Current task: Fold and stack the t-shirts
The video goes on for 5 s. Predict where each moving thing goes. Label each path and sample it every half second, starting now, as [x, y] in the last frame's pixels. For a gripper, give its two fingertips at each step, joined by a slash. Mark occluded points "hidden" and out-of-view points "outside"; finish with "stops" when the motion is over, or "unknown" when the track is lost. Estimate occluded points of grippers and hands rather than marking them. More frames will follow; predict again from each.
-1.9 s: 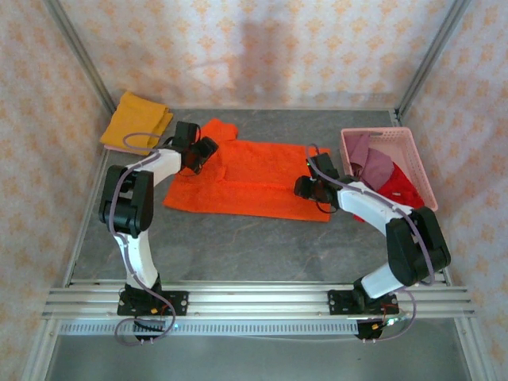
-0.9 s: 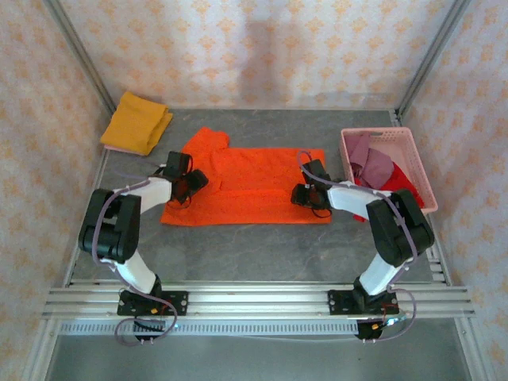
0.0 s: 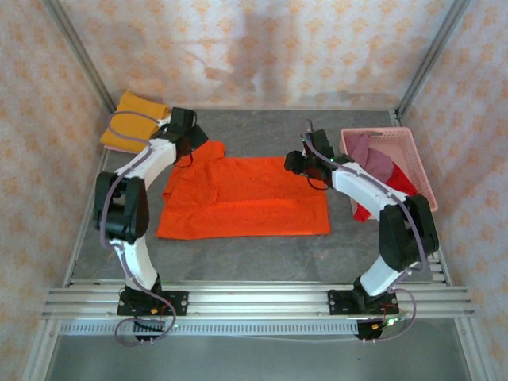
orange t-shirt: [241, 194] [241, 194] [241, 194] [241, 194] [241, 194] [241, 194] [242, 194] [242, 198] [242, 204] [242, 211] [242, 213]
robot's left gripper: [179, 150]/[200, 137] [190, 136]/[205, 128] [196, 141]/[203, 137] [199, 141]/[199, 141] [198, 143]/[198, 143] [198, 143]/[199, 143] [194, 140]/[194, 140] [180, 146]/[180, 146] [169, 170]/[169, 170] [163, 189]/[163, 189] [162, 203]/[162, 203]
robot's right gripper: [287, 166]/[298, 166] [290, 170]/[302, 170] [293, 173]/[304, 173] [301, 170]/[313, 171] [313, 158]/[321, 159] [316, 161]/[316, 161] [318, 160]/[318, 160] [323, 168]/[323, 168] [322, 180]/[322, 180] [325, 192]/[325, 192] [324, 188]/[324, 188]

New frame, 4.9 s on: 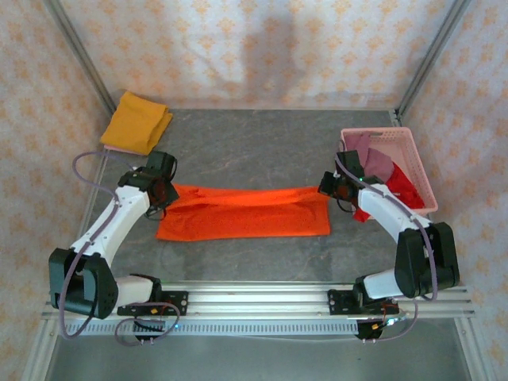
orange t-shirt: [242, 213] [242, 214] [241, 216] [240, 217] [240, 217] [240, 217] [242, 215] [248, 205] [248, 198] [247, 190] [247, 190]
robot's left gripper: [162, 201]/[162, 201] [160, 211]/[160, 211] [159, 226]/[159, 225] [160, 226]/[161, 226] [145, 225]/[169, 214] [172, 219]/[179, 215] [174, 219]/[182, 216] [198, 169]/[205, 166] [208, 141]/[230, 134] [194, 123]/[221, 114] [174, 193]/[199, 181]
robot's right gripper: [324, 188]/[324, 188] [324, 191]/[324, 191] [324, 196]/[324, 196] [322, 211]/[322, 211] [311, 203]/[324, 204] [289, 207]/[297, 207] [292, 215]/[300, 214] [285, 228]/[293, 227] [266, 227]/[275, 224] [260, 178]/[272, 175] [239, 156]/[249, 154]

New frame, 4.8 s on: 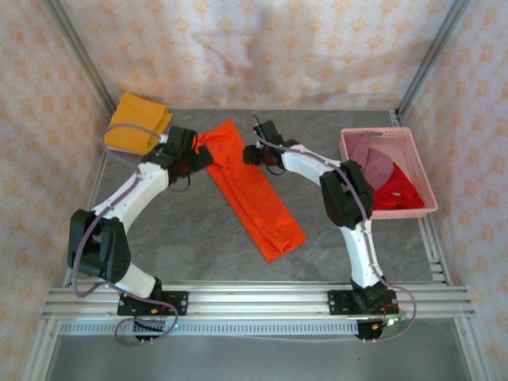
orange t-shirt: [247, 190] [247, 190] [266, 192] [272, 198] stops
robot's left gripper: [180, 169]/[206, 157] [169, 201]/[194, 188] [178, 203]/[203, 190] [207, 207]/[232, 198] [220, 221]/[245, 213] [218, 225]/[243, 217] [220, 226]/[244, 218] [239, 247]/[255, 243] [248, 245]/[256, 243] [254, 235]/[265, 233] [257, 240]/[258, 239]
robot's right gripper: [245, 161]/[257, 158] [241, 154]/[243, 154] [274, 156]/[274, 156] [283, 156]/[293, 156] [262, 144]/[268, 144] [255, 158]/[262, 158] [269, 157]/[284, 156] [292, 216]/[304, 215] [292, 221]/[297, 221] stops

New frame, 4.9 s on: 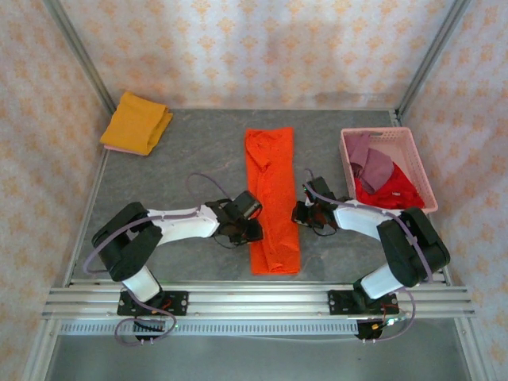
orange t-shirt: [272, 202] [268, 197] [262, 188] [260, 189] [260, 189] [260, 189] [258, 188] stops
robot's left gripper: [256, 239]/[261, 238] [248, 231]/[248, 230] [242, 222]/[242, 222] [225, 232]/[240, 228] [231, 246]/[245, 241] [227, 246]/[240, 240] [214, 247]/[228, 241] [199, 251]/[213, 245] [204, 248]/[219, 241] [219, 241]/[238, 233] [219, 241]/[239, 233]
robot's right gripper: [292, 221]/[295, 221] [284, 217]/[285, 217] [276, 200]/[277, 199] [280, 214]/[293, 214] [277, 246]/[288, 248] [261, 239]/[274, 239] [249, 245]/[261, 245] [221, 238]/[232, 237] [233, 231]/[246, 229] [267, 248]/[275, 250] [263, 248]/[271, 251]

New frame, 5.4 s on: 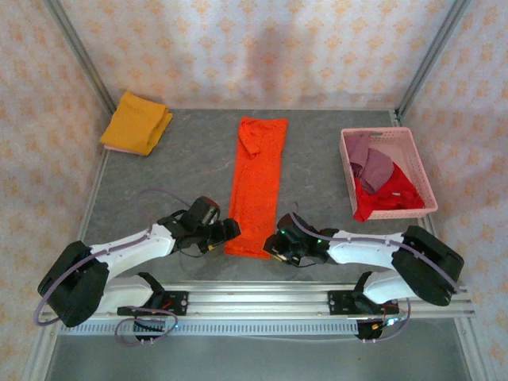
orange t-shirt: [256, 188] [256, 188] [256, 188] [256, 188] [256, 187] [257, 190] [259, 185] [260, 177] [260, 173] [261, 170] [261, 168]
robot's left gripper: [219, 241]/[239, 233] [221, 242]/[239, 234] [221, 246]/[235, 241] [224, 248]/[232, 245] [228, 245]/[228, 245] [228, 254]/[228, 254] [235, 228]/[235, 228] [237, 203]/[237, 203] [239, 186]/[240, 186] [242, 184]/[242, 184] [246, 177]/[246, 177]
robot's right gripper: [266, 254]/[274, 257] [268, 257]/[268, 257] [268, 256]/[268, 256] [268, 256]/[268, 256] [269, 250]/[269, 250] [270, 259]/[270, 259] [276, 231]/[276, 231] [281, 203]/[281, 203] [280, 185]/[280, 185] [279, 179]/[279, 179] [282, 175]/[282, 175]

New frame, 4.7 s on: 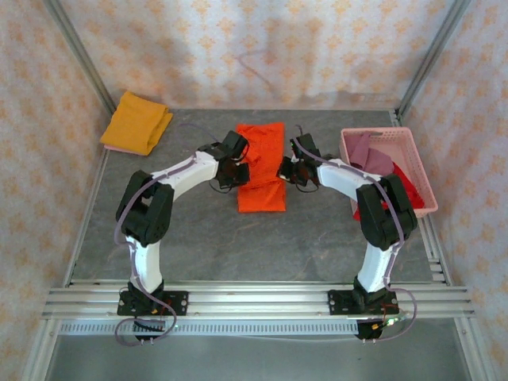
orange t-shirt: [261, 169] [261, 167] [261, 166] [261, 166] [261, 166] [261, 166] [261, 166] [261, 167] [262, 177] [261, 194] [259, 199]
robot's left gripper: [243, 182]/[243, 182] [244, 178]/[248, 177] [218, 175]/[245, 171] [201, 188]/[228, 184] [205, 188]/[232, 183] [229, 200]/[247, 195] [242, 208]/[252, 204] [246, 207]/[247, 207] [244, 218]/[244, 218] [236, 235]/[236, 235] [233, 239]/[233, 239]
robot's right gripper: [279, 177]/[279, 177] [280, 173]/[284, 174] [274, 170]/[285, 170] [257, 186]/[262, 186] [257, 160]/[264, 160] [275, 171]/[285, 171] [278, 204]/[287, 205] [277, 206]/[281, 206] [281, 215]/[282, 215] [281, 229]/[292, 230] [282, 245]/[290, 247]

